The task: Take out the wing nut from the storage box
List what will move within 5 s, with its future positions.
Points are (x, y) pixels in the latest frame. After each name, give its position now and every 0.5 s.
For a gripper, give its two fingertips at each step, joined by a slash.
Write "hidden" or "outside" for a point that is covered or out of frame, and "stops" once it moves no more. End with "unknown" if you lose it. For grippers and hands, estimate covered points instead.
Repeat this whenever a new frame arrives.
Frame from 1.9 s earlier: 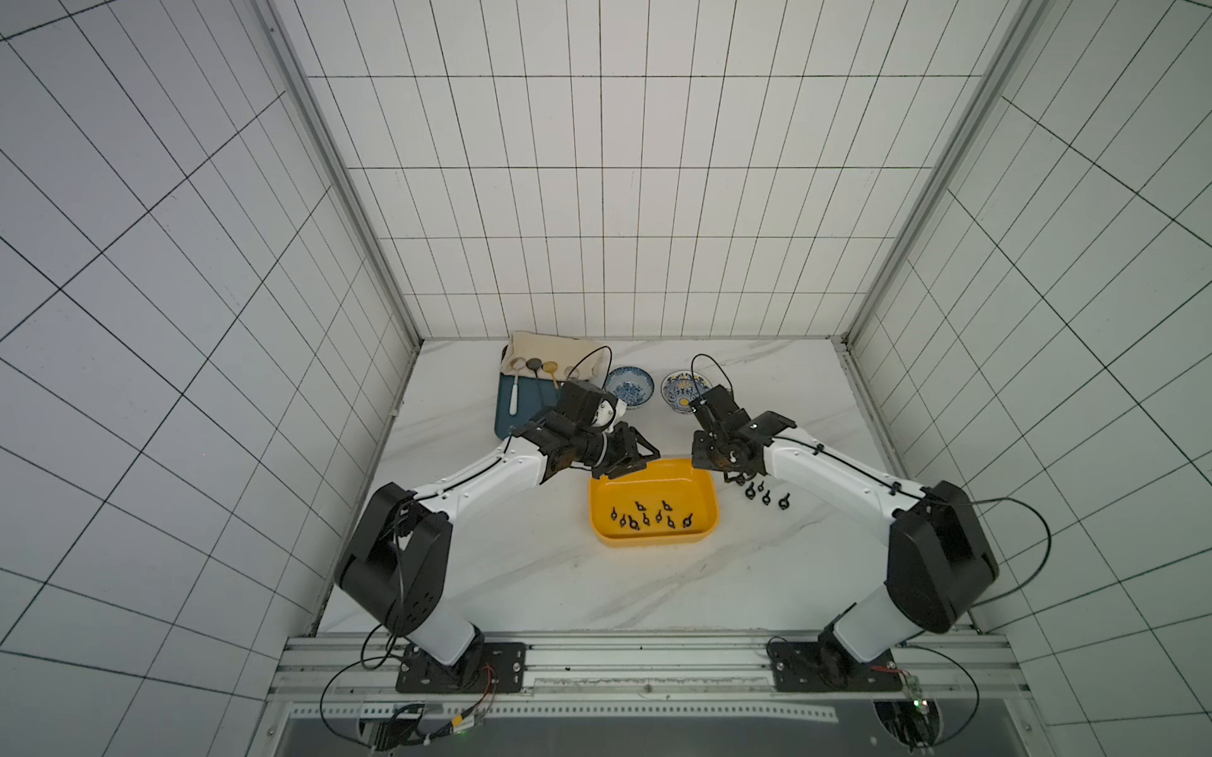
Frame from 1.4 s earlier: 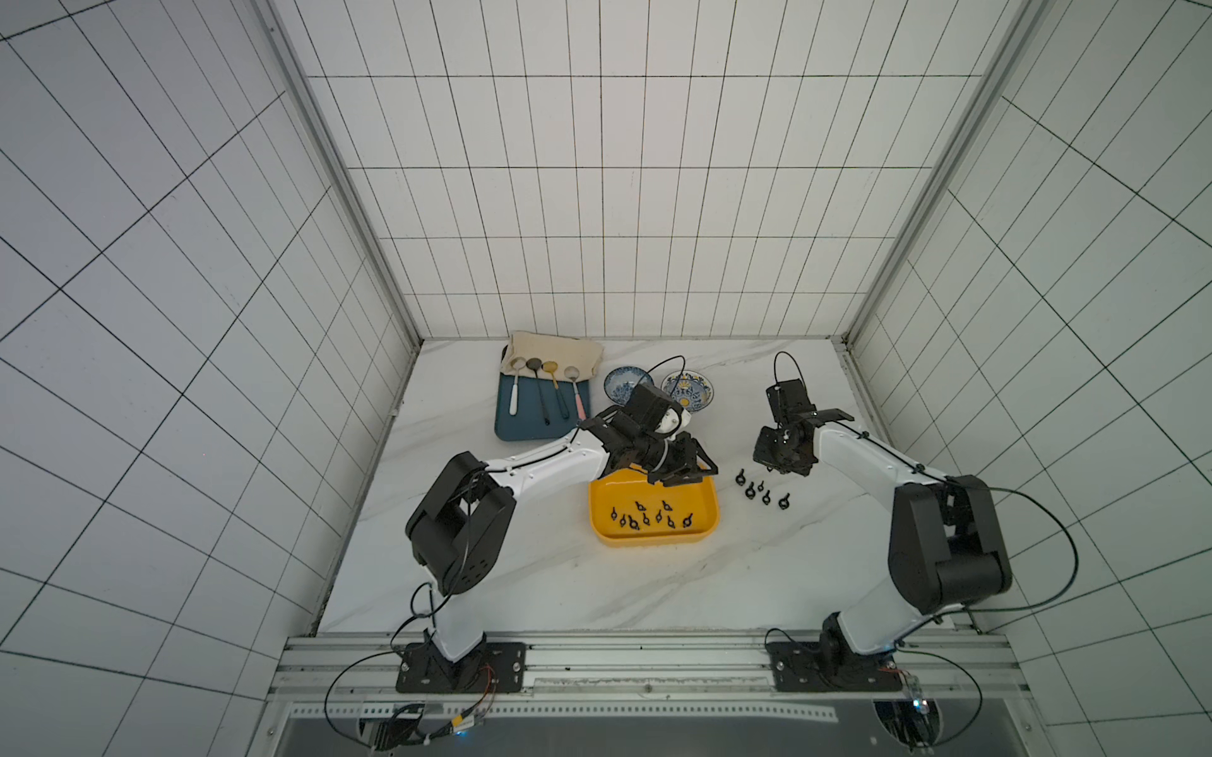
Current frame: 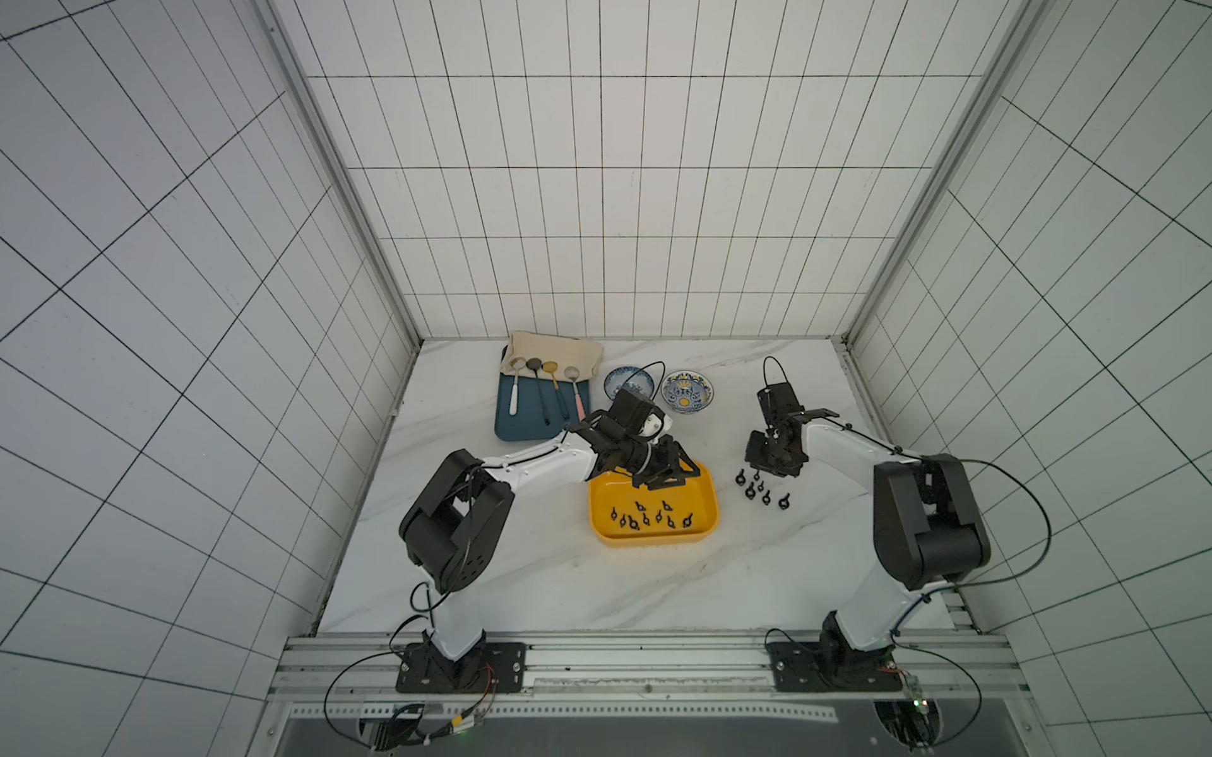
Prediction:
black wing nut: (667, 505) (667, 505) (667, 505) (667, 505) hidden hidden hidden (776, 475) stops
robot's left gripper: (686, 480)/(699, 473) (607, 458)/(618, 447) (605, 466)/(616, 455) (605, 466)/(616, 455) (605, 466)/(616, 455) (605, 466)/(616, 455) (631, 469)/(643, 460) (699, 485)/(713, 479) (701, 489)/(715, 483) (700, 491)/(714, 485) (678, 480)/(691, 472)
robot's right gripper: (756, 463)/(767, 466) (685, 465)/(695, 465) (661, 497)/(671, 496) (658, 499)/(668, 498) (662, 501)/(664, 501) (664, 487)/(665, 486) (685, 468)/(686, 468) (775, 460)/(776, 460) (774, 472)/(774, 473) (772, 477)/(775, 478) (771, 465)/(781, 469)

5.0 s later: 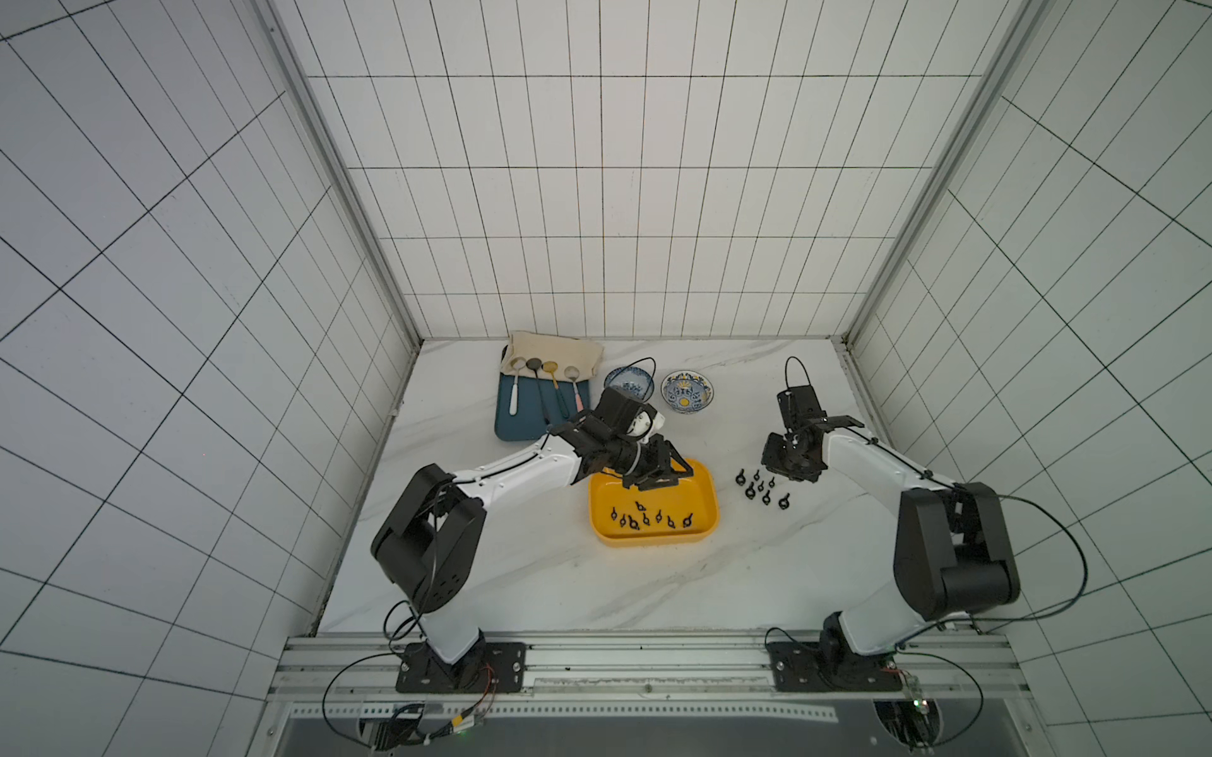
black wing nut: (640, 507) (640, 507) (640, 507) (640, 507) (640, 507) hidden hidden hidden (791, 483) stops
robot's left gripper: (678, 480)/(692, 473) (572, 476)/(583, 464) (574, 483)/(584, 471) (575, 484)/(585, 471) (575, 484)/(585, 472) (577, 484)/(587, 472) (621, 464)/(634, 455) (712, 476)/(726, 470) (719, 482)/(733, 476) (716, 487)/(730, 481) (714, 490)/(728, 484)
robot's right gripper: (771, 465)/(781, 469) (649, 474)/(660, 472) (629, 496)/(640, 494) (631, 500)/(640, 498) (632, 504)/(639, 502) (637, 493)/(638, 493) (681, 460)/(682, 460) (792, 475)/(793, 475) stops

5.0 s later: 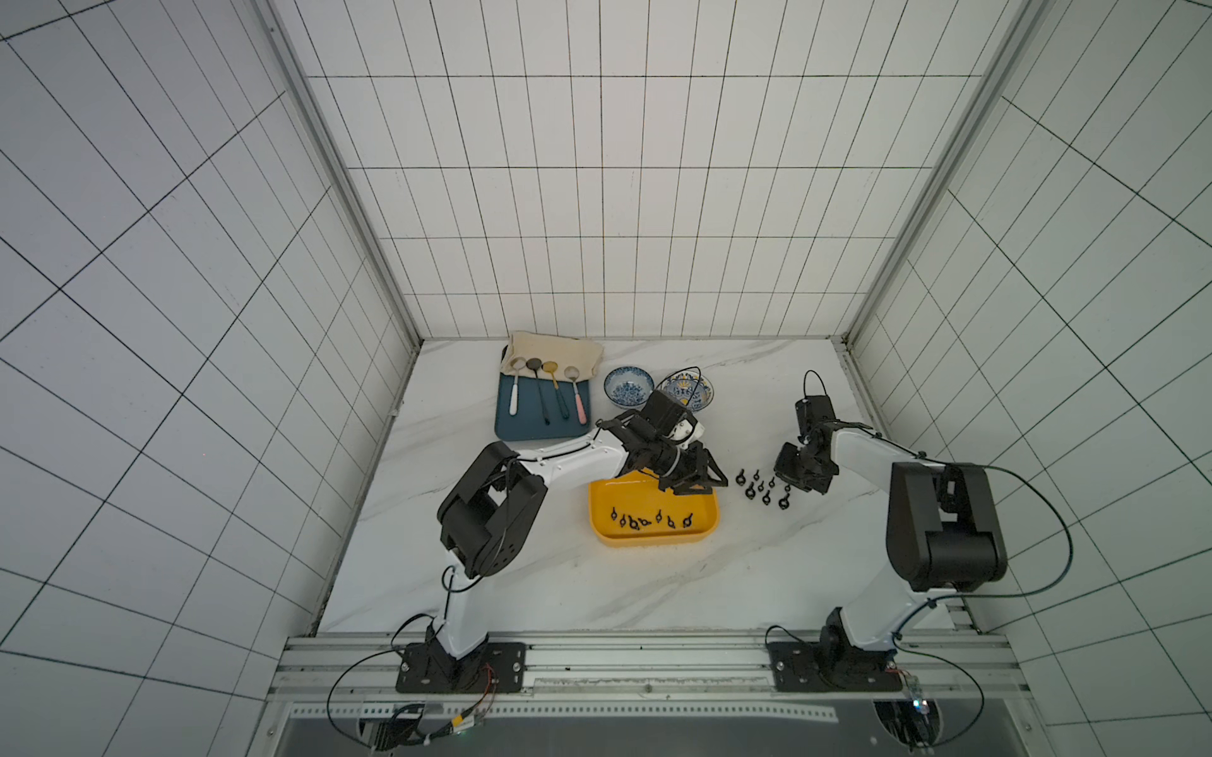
yellow storage box: (653, 500) (653, 500) (653, 500) (655, 505) (662, 522) (659, 531) (638, 533) (630, 535) (639, 537) (656, 537) (651, 539)
black wing nut: (633, 522) (633, 522) (633, 522) (636, 529) (648, 548) (653, 561) (644, 562) (640, 562) (650, 562) (671, 557) (669, 555)
black wing nut: (687, 520) (687, 520) (687, 520) (689, 522) (696, 526) (694, 524) (664, 511) (649, 507) (651, 507) (656, 504) (646, 505)
robot's left gripper: (714, 490)/(728, 484) (677, 456)/(689, 448) (619, 439)/(620, 439) (610, 462)/(610, 462) (609, 493)/(609, 493) (601, 521)/(601, 521) (569, 510)/(569, 510) (560, 545)/(560, 545) (589, 567)/(589, 567) (619, 566)/(619, 566) (561, 529)/(561, 529)
robot's right gripper: (788, 480)/(793, 482) (790, 469)/(800, 475) (745, 474)/(746, 474) (754, 515)/(754, 515) (750, 550)/(750, 550) (731, 532)/(732, 532) (697, 499)/(697, 499) (671, 456)/(671, 456) (732, 475)/(732, 475) (714, 490)/(714, 490) (667, 489)/(667, 489)

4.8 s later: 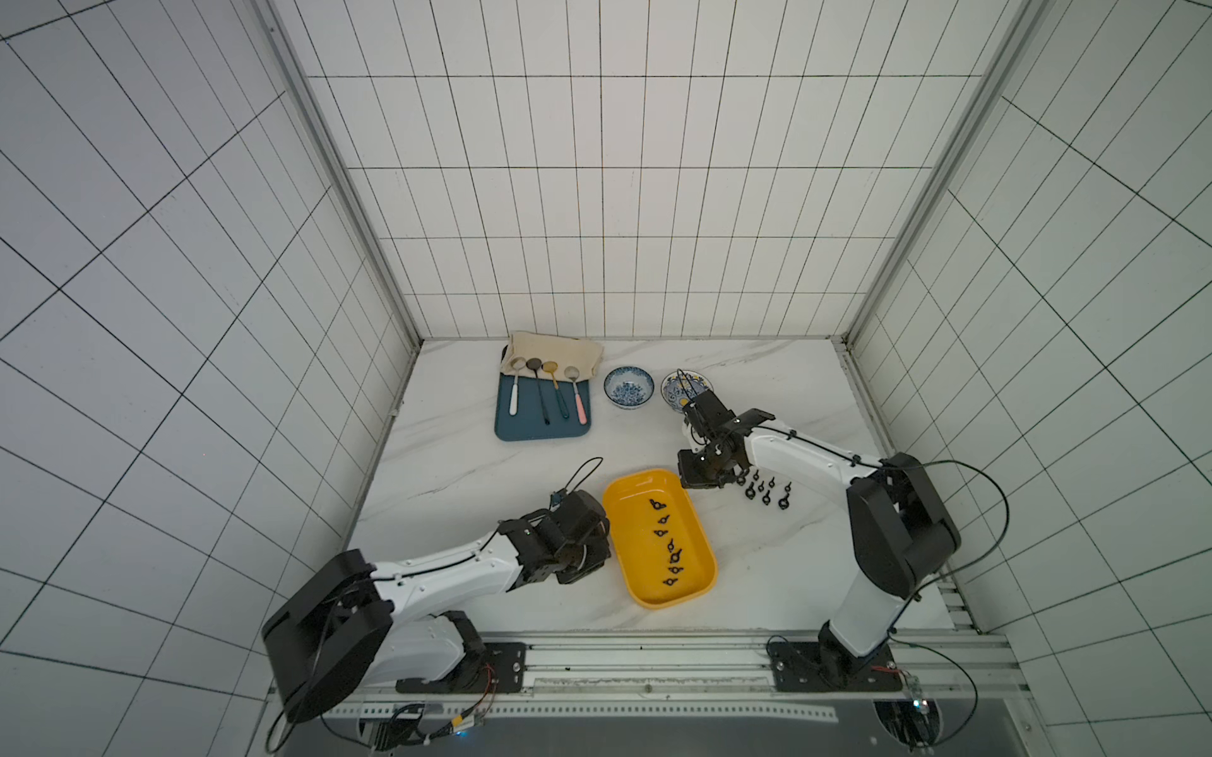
yellow storage box: (659, 537) (643, 542) (636, 543) (634, 543) (633, 543) (633, 542) (636, 538) (648, 527) (651, 529) (650, 536) (650, 541)
black wing nut: (663, 520) (641, 520) (633, 520) (629, 520) hidden hidden (627, 523) (633, 517) (632, 521) (629, 529) (627, 536)
black wing nut: (657, 503) (633, 507) (623, 509) (619, 509) (614, 510) (614, 513) (615, 514) (619, 513) (616, 520) (613, 530) (610, 537)
robot's left gripper: (604, 554)/(604, 554) (541, 521)/(541, 521) (546, 480)/(546, 480) (592, 424)/(592, 424) (622, 426)/(622, 426) (647, 442)/(647, 442) (654, 449)/(654, 449) (652, 460)/(652, 460) (649, 473)/(649, 473) (631, 492)/(631, 492) (597, 473)/(603, 469)
robot's right gripper: (686, 484)/(686, 484) (646, 483)/(646, 483) (653, 473)/(653, 473) (622, 589)/(622, 589) (634, 570)/(634, 569) (622, 612)/(623, 612) (638, 615)/(639, 614) (680, 592)/(681, 592) (711, 575)/(711, 574) (683, 543)/(695, 537) (658, 536)/(671, 528)

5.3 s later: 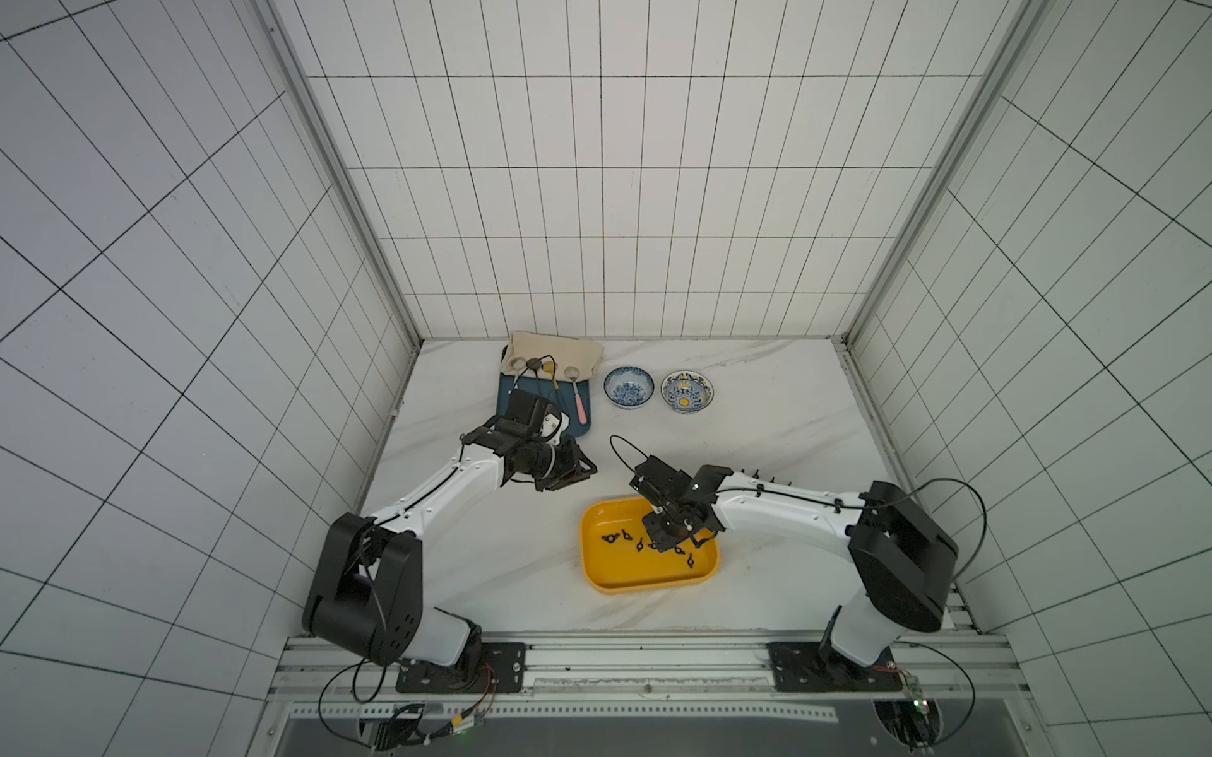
black wing nut: hidden (663, 545) (663, 545) hidden hidden (725, 466) (725, 471) (725, 471) hidden (725, 471) (725, 471)
robot's left gripper: (589, 474)/(596, 470) (587, 478)/(592, 475) (587, 479)/(591, 477) (622, 465)/(625, 464) (680, 478)/(684, 477) (686, 469)/(697, 464) (670, 475)/(683, 469) (633, 462)/(646, 454) (566, 477)/(578, 465) (564, 494)/(575, 483) (564, 494)/(575, 483)
robot's right gripper: (657, 535)/(669, 528) (657, 536)/(664, 532) (662, 531)/(663, 530) (704, 469)/(706, 468) (732, 453)/(733, 453) (728, 456)/(729, 456) (726, 464)/(727, 464) (722, 457)/(732, 458) (647, 510)/(654, 507) (611, 527)/(620, 520) (621, 529)/(629, 524)

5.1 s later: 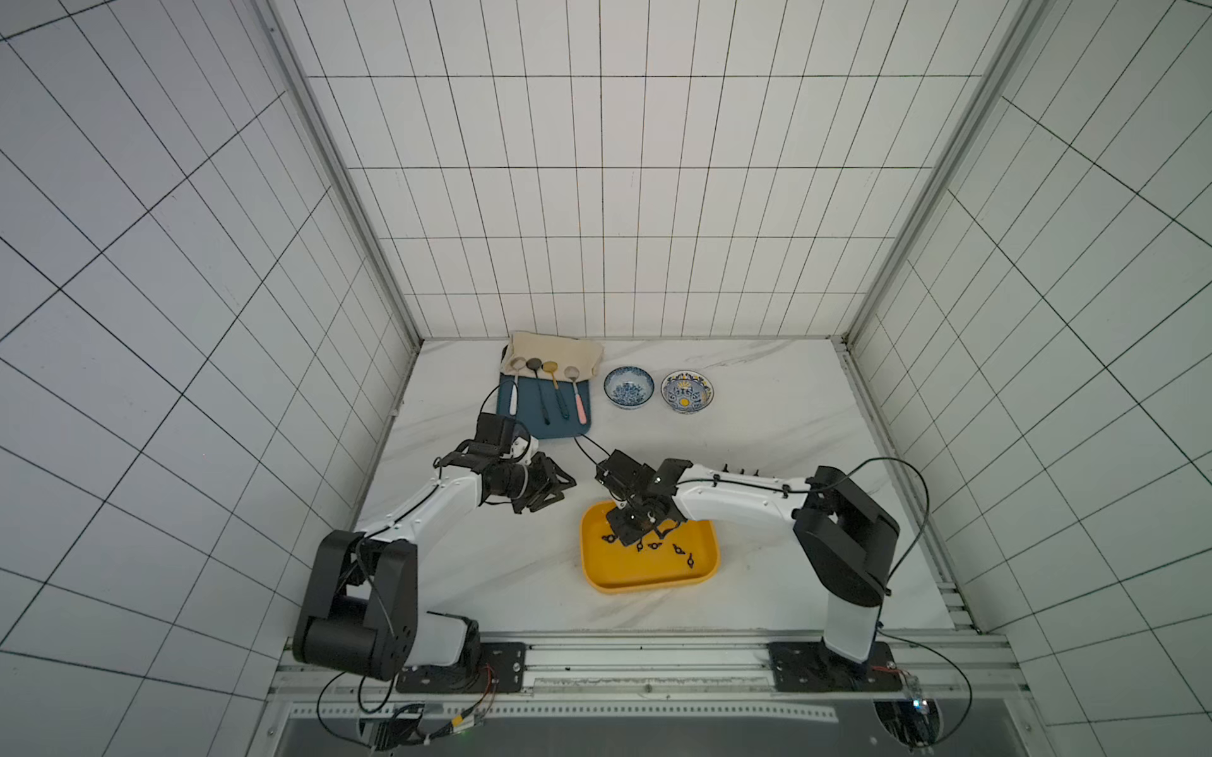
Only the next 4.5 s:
robot's left gripper: (564, 495)/(575, 483) (564, 495)/(575, 484) (565, 494)/(575, 484) (623, 474)/(635, 468) (698, 506)/(711, 501) (705, 497)/(718, 492) (704, 499)/(717, 495) (618, 466)/(629, 457) (549, 487)/(559, 476) (550, 489)/(560, 478)
robot's right gripper: (621, 530)/(629, 524) (621, 531)/(628, 527) (624, 521)/(624, 521) (698, 478)/(699, 478) (757, 513)/(757, 513) (762, 516)/(763, 516) (759, 517)/(766, 519) (709, 491)/(718, 491) (638, 535)/(649, 531) (633, 542)/(644, 538)

